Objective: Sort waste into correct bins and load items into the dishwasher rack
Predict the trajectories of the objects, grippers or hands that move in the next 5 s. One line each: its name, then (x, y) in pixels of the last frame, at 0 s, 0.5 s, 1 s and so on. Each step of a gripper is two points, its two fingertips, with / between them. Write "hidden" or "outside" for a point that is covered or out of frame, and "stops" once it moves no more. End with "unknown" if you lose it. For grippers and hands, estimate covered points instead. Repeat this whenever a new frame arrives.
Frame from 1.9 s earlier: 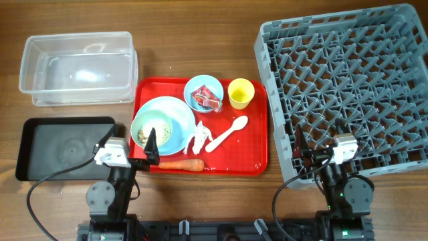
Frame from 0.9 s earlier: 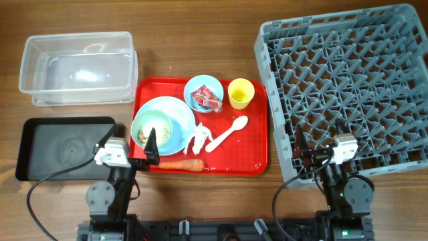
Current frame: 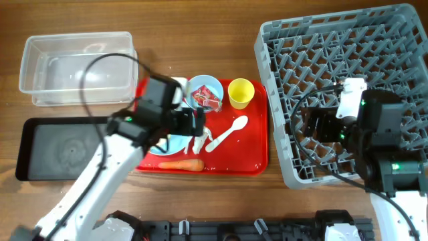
crumpled white napkin: (199, 138) (199, 138) (199, 140) hidden hidden hidden (103, 60) stops
red wrapper: (207, 98) (207, 98) (207, 98) (207, 98) (207, 98) (207, 98) (207, 98) hidden (87, 78) stops
yellow cup: (241, 93) (241, 93) (241, 93) (241, 93) (241, 93) (241, 93) (241, 93) (241, 93) (241, 93) (235, 79) (241, 78)
robot's left gripper: (172, 115)/(205, 119) (195, 132)/(213, 136) (202, 138)/(212, 141) (183, 94)/(183, 94) (89, 53)/(112, 43) (201, 96)/(227, 105) (218, 108)/(222, 110) (131, 46)/(131, 46) (169, 54)/(190, 57) (234, 100)/(237, 101) (233, 79)/(233, 79)
robot's right gripper: (303, 110)/(340, 110) (304, 110)/(341, 110) (304, 110)/(341, 110) (304, 110)/(341, 110) (304, 110)/(341, 110) (304, 110)/(341, 110) (304, 110)/(341, 110) (304, 110)/(341, 110) (304, 110)/(341, 110) (304, 111)/(341, 111) (260, 104)/(277, 81)

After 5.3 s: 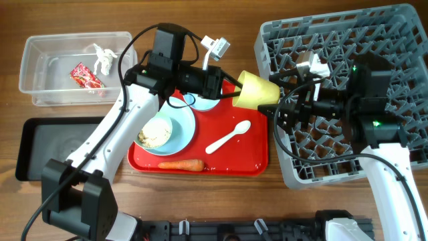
yellow cup: (256, 91) (256, 90) (319, 93) (390, 106) (395, 129) (395, 129) (395, 129) (395, 129) (395, 129) (395, 129) hidden
light blue bowl: (203, 92) (203, 92) (203, 92) (203, 92) (203, 92) (204, 93) (226, 84) hidden hidden hidden hidden
robot's left gripper: (247, 92)/(247, 92) (248, 91)/(248, 91) (201, 103)/(229, 98) (155, 102)/(189, 97) (155, 104)/(188, 100) (117, 111)/(150, 96) (117, 111)/(150, 97) (117, 111)/(150, 97) (117, 111)/(150, 97) (117, 111)/(150, 97) (154, 124)/(186, 117)
robot's right gripper: (259, 108)/(270, 79) (261, 106)/(266, 87) (284, 97)/(301, 92) (399, 112)/(417, 129) (374, 84)/(396, 107) (211, 86)/(238, 79) (234, 96)/(234, 96) (420, 45)/(421, 46) outside (359, 76)/(386, 79) (295, 80)/(321, 80)

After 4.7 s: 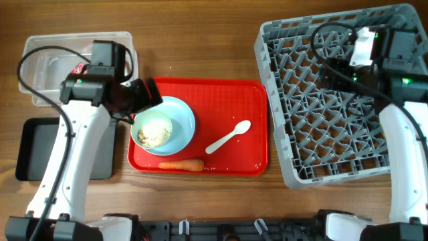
pale green bowl: (151, 129) (151, 129) (150, 131) (113, 128) (97, 125) (95, 124) (111, 119) (180, 95) (212, 108) (220, 114) (254, 66)
rice and food scraps: (154, 133) (154, 133) (153, 135) (111, 136) (94, 142) (95, 147) (94, 146) (92, 141) stops
robot's left gripper: (125, 111)/(157, 97) (163, 125)/(186, 120) (173, 128)/(173, 128) (119, 110)/(119, 110) (88, 115)/(88, 115) (95, 120)/(95, 120) (95, 121)/(95, 121) (211, 95)/(211, 95) (207, 103)/(229, 107) (142, 119)/(169, 112) (143, 120)/(170, 113)
robot's right gripper: (321, 71)/(349, 75) (295, 79)/(321, 80) (295, 80)/(320, 80) (295, 79)/(320, 80) (295, 80)/(320, 79) (295, 82)/(320, 82) (295, 82)/(320, 82) (292, 87)/(322, 87) (281, 79)/(308, 77) (234, 113)/(245, 112) (256, 85)/(256, 85)

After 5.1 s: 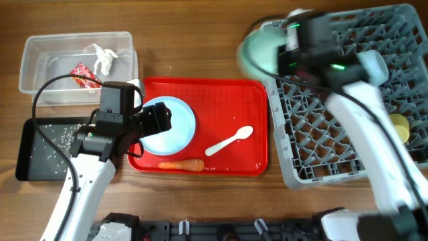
pale green bowl: (263, 54) (348, 44) (351, 45) (335, 50) (318, 55) hidden hidden hidden (322, 52) stops
light blue plate: (165, 126) (165, 126) (166, 128) (167, 130) (168, 132) (221, 103) (295, 67) (332, 53) (317, 64) (312, 69) (312, 69)
robot's left gripper: (143, 120)/(170, 113) (143, 120)/(170, 114) (143, 118)/(170, 110) (142, 119)/(172, 111) (107, 135)/(134, 115) stops
robot's right gripper: (295, 48)/(295, 48) (383, 38)/(383, 38) (329, 70)/(341, 70) (241, 76)/(266, 69) (192, 129)/(199, 128) (291, 41)/(292, 41) (344, 68)/(345, 68) (349, 68)/(349, 68) (290, 75)/(319, 75) (216, 127)/(244, 137) (217, 134)/(235, 149)

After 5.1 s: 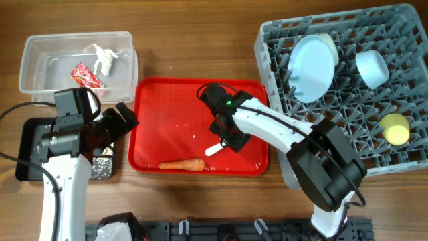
white plastic spoon: (229, 141) (231, 134) (273, 102) hidden (294, 134) stops
carrot: (183, 165) (183, 165) (183, 165) (183, 165) (183, 163) (184, 159) (185, 154) (139, 150) (82, 146) (73, 160) (74, 165)
robot's left gripper: (109, 136)/(135, 116) (109, 136)/(135, 116) (109, 136)/(135, 116) (114, 136)/(139, 115) (175, 156)/(195, 130) (184, 169)/(201, 142) (184, 159)/(190, 148) (179, 151)/(184, 145) (76, 144)/(79, 135) (70, 170)/(72, 159) (104, 113)/(124, 96)
robot's right gripper: (222, 134)/(235, 145) (234, 132)/(234, 132) (306, 102)/(307, 102) (287, 118)/(299, 115) (275, 108)/(306, 100) (275, 108)/(306, 100) (275, 108)/(306, 100) (275, 108)/(306, 100) (275, 108)/(306, 101) (276, 108)/(306, 101) (270, 86)/(304, 82)

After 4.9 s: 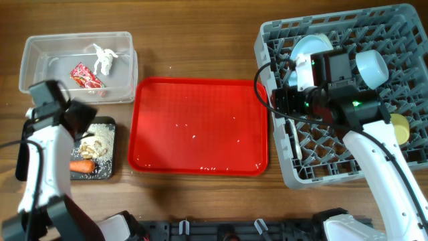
robot's left gripper: (75, 140)/(86, 118) (137, 134)/(170, 131) (111, 141)/(148, 141) (112, 155)/(149, 155) (112, 156)/(149, 155) (112, 156)/(149, 155) (112, 156)/(149, 155) (112, 156)/(149, 155) (112, 156)/(149, 155) (112, 159)/(149, 158) (106, 141)/(144, 142)
robot's right gripper: (272, 100)/(306, 93) (276, 104)/(309, 107) (302, 117)/(339, 117) (302, 116)/(338, 117) (305, 121)/(339, 117) (296, 125)/(333, 120) (297, 125)/(333, 120) (300, 124)/(337, 120) stops

